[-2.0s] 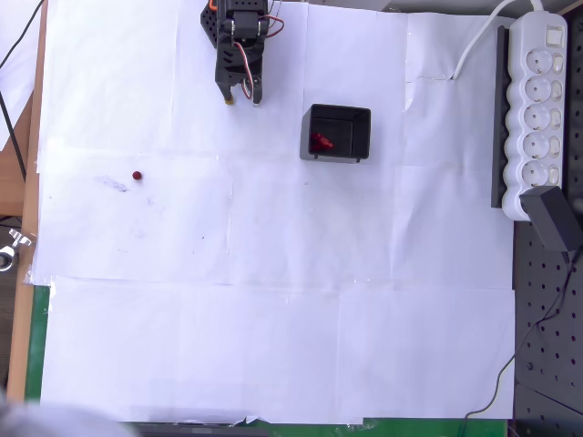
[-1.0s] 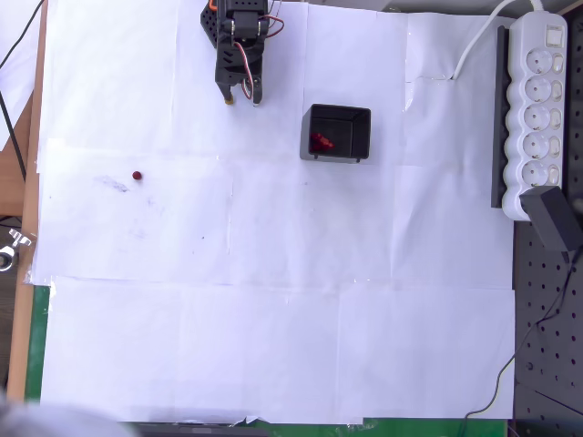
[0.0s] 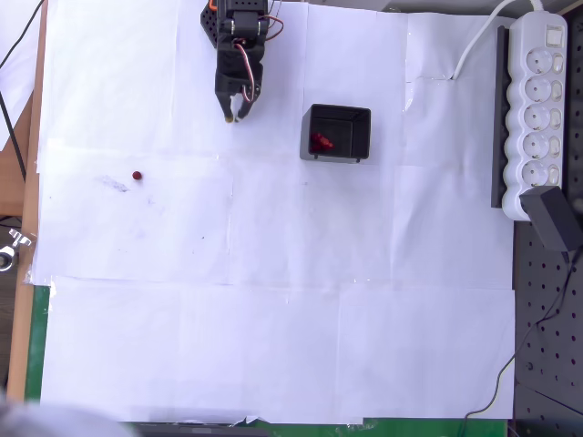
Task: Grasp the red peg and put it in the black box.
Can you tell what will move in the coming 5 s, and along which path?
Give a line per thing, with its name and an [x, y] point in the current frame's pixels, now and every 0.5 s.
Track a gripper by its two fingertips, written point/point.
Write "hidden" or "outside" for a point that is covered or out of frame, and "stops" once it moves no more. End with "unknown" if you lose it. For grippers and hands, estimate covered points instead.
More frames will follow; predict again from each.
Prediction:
black robot gripper: [230, 120]/[238, 120] [204, 147]/[212, 147] [183, 159]/[191, 161] [152, 157]/[159, 161] [148, 149]/[154, 153] [138, 153]/[152, 164] [131, 152]/[168, 176] [121, 161]/[157, 186] [126, 169]/[163, 192] [129, 170]/[165, 192] [130, 171]/[154, 187]

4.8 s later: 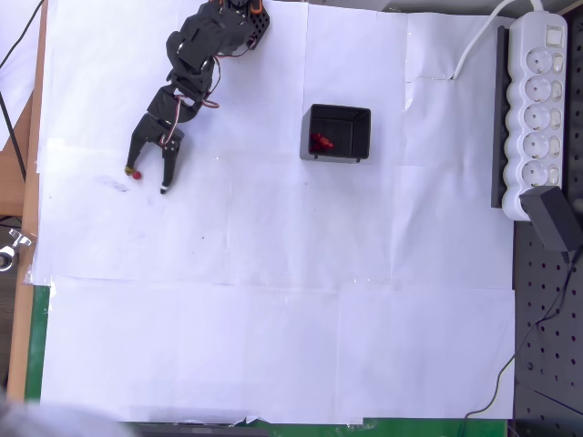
red peg: [137, 175] [137, 176] [131, 163] [159, 152] [224, 149] hidden hidden [331, 132] [330, 135] stops
black robot gripper: [129, 170]/[163, 191] [130, 172]/[141, 180] [124, 160]/[135, 169] [153, 150]/[164, 156] [218, 148]/[231, 151] [290, 139]/[302, 137] [324, 130]/[335, 125] [328, 130]/[342, 122] [327, 128]/[345, 119] [323, 123]/[340, 115] [288, 122]/[300, 118]

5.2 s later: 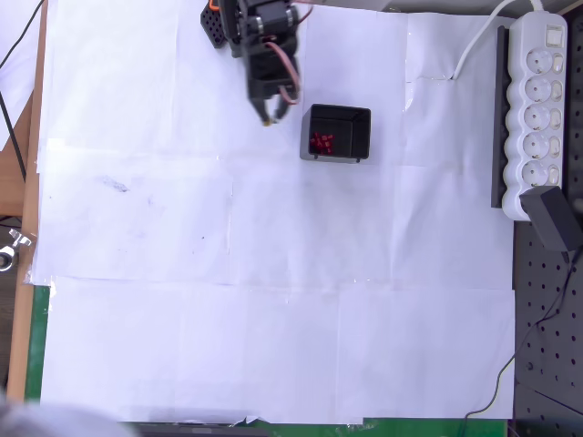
black robot gripper: [267, 123]/[276, 120] [238, 103]/[245, 102] [233, 103]/[240, 102] stops

